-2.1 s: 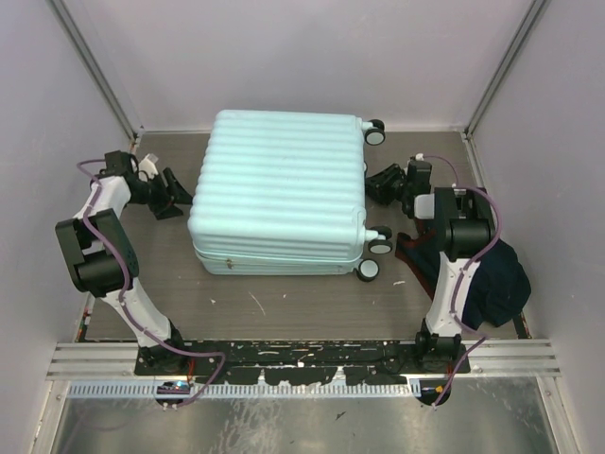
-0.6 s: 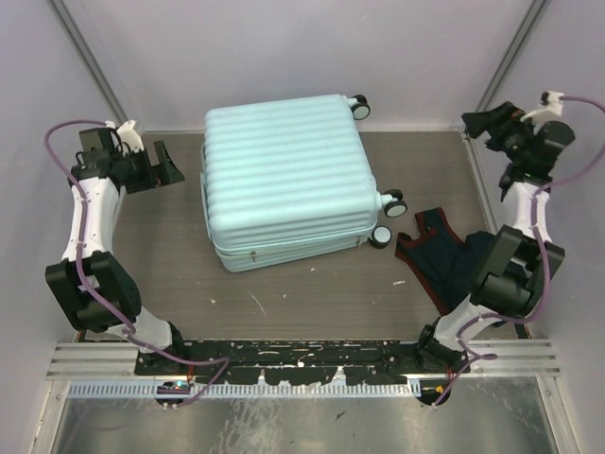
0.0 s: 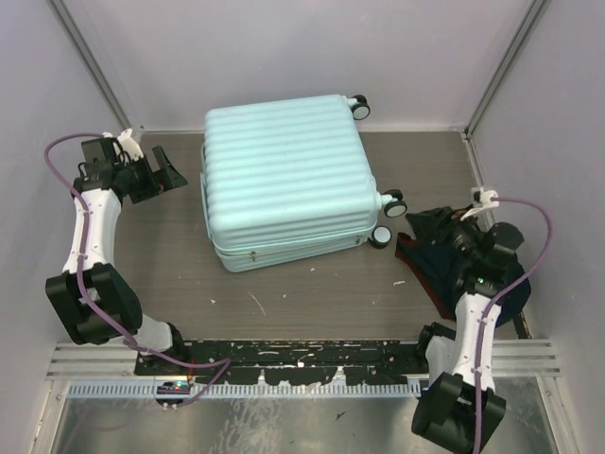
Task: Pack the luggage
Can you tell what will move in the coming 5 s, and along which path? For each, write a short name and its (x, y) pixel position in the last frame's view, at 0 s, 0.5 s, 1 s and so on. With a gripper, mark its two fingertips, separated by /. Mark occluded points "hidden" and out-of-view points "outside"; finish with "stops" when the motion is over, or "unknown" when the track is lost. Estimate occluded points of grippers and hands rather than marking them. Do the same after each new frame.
mint hard-shell suitcase: (289, 182) (289, 182) (289, 182) (289, 182) (289, 182) (289, 181) (288, 181) (287, 180) (286, 176) (272, 184) (270, 190)
robot's left gripper: (159, 191)/(185, 181) (159, 186)/(184, 175) (160, 187)/(184, 176) (166, 205)/(187, 193) (194, 216)/(209, 209) (204, 214)/(205, 213) (203, 214)/(204, 213) (204, 214)/(205, 214) (204, 209)/(206, 209) (197, 197)/(205, 196) (151, 144)/(179, 141)
robot's right gripper: (408, 214)/(429, 211) (364, 247)/(380, 241) (349, 244)/(360, 236) (357, 237)/(357, 237) (357, 237)/(358, 236) (369, 233)/(369, 233) (378, 231)/(378, 230) (376, 211)/(377, 211) (362, 193)/(362, 193) (346, 223)/(346, 223) (339, 247)/(340, 247)

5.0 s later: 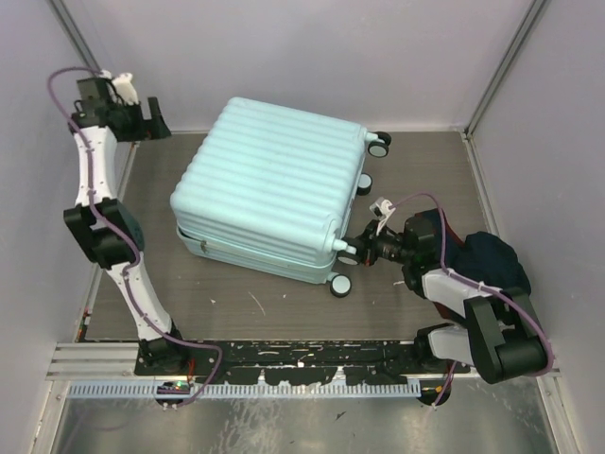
robot's left gripper: (143, 135)/(172, 133) (263, 167)/(268, 204) (327, 236)/(307, 270) (339, 247)/(326, 269) (333, 254)/(323, 269) (320, 263)/(309, 278) (295, 281)/(282, 294) (302, 249)/(289, 289) (276, 184)/(293, 213) (238, 164)/(264, 184) (191, 158)/(220, 156)
robot's right gripper: (339, 247)/(339, 247) (330, 250)/(330, 249) (323, 253)/(324, 253) (323, 253)/(324, 253) (335, 243)/(336, 243) (344, 233)/(344, 232) (353, 233)/(355, 231) (360, 236)/(378, 212) (377, 190)/(399, 165) (377, 202)/(395, 180) (373, 201)/(383, 188)

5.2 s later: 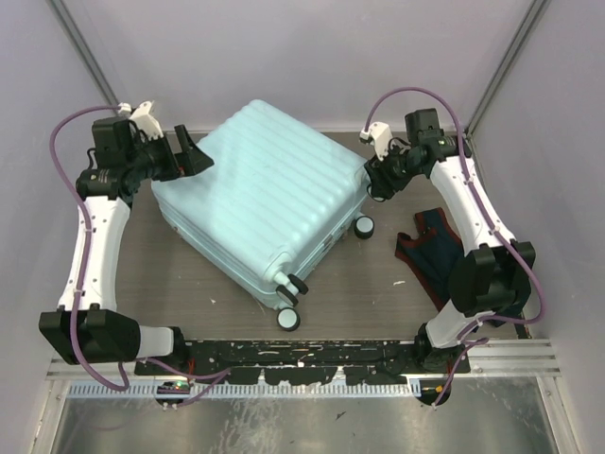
mint hard-shell suitcase: (261, 199) (261, 199) (261, 199) (262, 199) (265, 198) (269, 194) (270, 188) stops
robot's left gripper: (183, 165)/(211, 160) (162, 170)/(190, 158) (122, 197)/(143, 173) (153, 218)/(161, 190) (171, 216)/(173, 190) (186, 202)/(187, 177) (153, 191)/(168, 167) (136, 199)/(160, 179) (133, 201)/(157, 180) (129, 201)/(151, 178) (128, 201)/(150, 178)
robot's right gripper: (371, 194)/(381, 182) (371, 195)/(381, 183) (371, 194)/(393, 175) (360, 238)/(380, 230) (333, 244)/(351, 235) (328, 235)/(346, 226) (345, 223)/(365, 211) (381, 206)/(405, 198) (368, 192)/(381, 180) (360, 186)/(370, 176) (359, 190)/(375, 174)

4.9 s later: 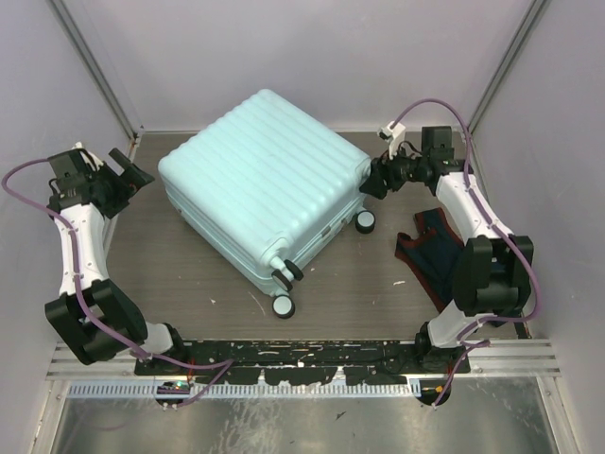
robot's left gripper: (128, 201)/(150, 178) (124, 199)/(146, 175) (127, 194)/(148, 171) (134, 185)/(157, 168) (187, 154)/(213, 167) (284, 230)/(276, 268) (303, 260)/(281, 293) (297, 270)/(271, 300) (288, 273)/(270, 291) (286, 274)/(268, 291) (286, 270)/(267, 287)
robot's right gripper: (358, 189)/(373, 174) (374, 186)/(401, 170) (347, 242)/(362, 229) (341, 233)/(351, 221) (338, 223)/(338, 223) (339, 223)/(339, 223) (338, 223)/(339, 223) (339, 223)/(339, 222) (357, 213)/(357, 213) (375, 204)/(375, 204) (377, 196)/(377, 196)

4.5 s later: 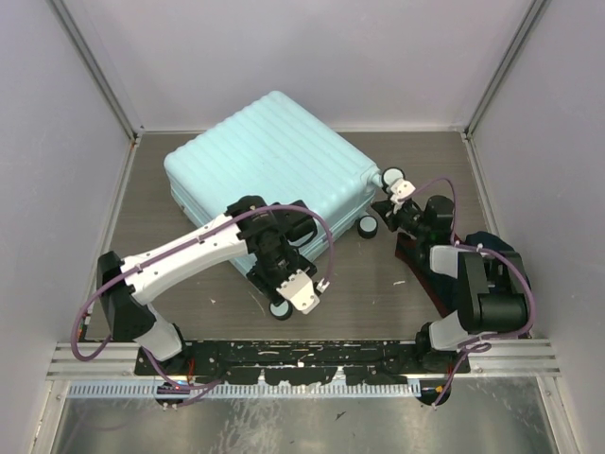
mint hard-shell suitcase: (270, 188) (269, 188) (267, 188) (267, 189) (265, 190) (260, 191) (267, 187) (278, 176) (269, 174) (260, 171) (255, 170)
robot's left gripper: (286, 274)/(268, 291) (286, 270)/(267, 286) (286, 268)/(267, 284) (275, 243)/(257, 278) (166, 185)/(196, 186) (174, 193)/(195, 177) (202, 154)/(221, 147) (230, 119)/(252, 122) (198, 173)/(226, 186) (215, 252)/(236, 271) (223, 239)/(242, 255)
robot's right gripper: (375, 203)/(375, 203) (377, 196)/(377, 196) (373, 184)/(373, 184) (362, 186)/(362, 186) (357, 201)/(357, 200) (352, 211)/(352, 211) (342, 242)/(342, 242) (331, 253)/(331, 253) (307, 256)/(307, 256) (274, 256)/(274, 256) (268, 254)/(268, 254)

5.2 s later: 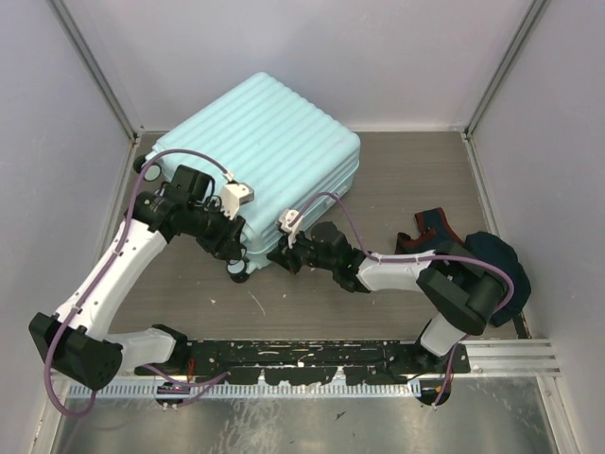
mint hard-shell suitcase: (255, 170) (256, 170) (257, 171) (280, 181) (283, 182) (285, 185) (284, 187) (285, 188) (285, 187) (273, 189) (267, 192)
robot's left gripper: (229, 244)/(239, 254) (228, 245)/(238, 256) (228, 245)/(236, 258) (219, 249)/(223, 266) (214, 248)/(217, 265) (205, 245)/(206, 262) (181, 241)/(181, 257) (170, 254)/(170, 255) (168, 219)/(172, 235) (177, 181)/(196, 190) (197, 173)/(212, 172)
robot's right gripper: (269, 253)/(269, 253) (299, 230)/(299, 230) (335, 207)/(335, 207) (345, 235)/(345, 235) (371, 225)/(371, 225) (385, 225)/(385, 225) (370, 245)/(370, 244) (383, 223)/(383, 223) (372, 211)/(372, 211) (361, 214)/(361, 214) (347, 236)/(347, 235)

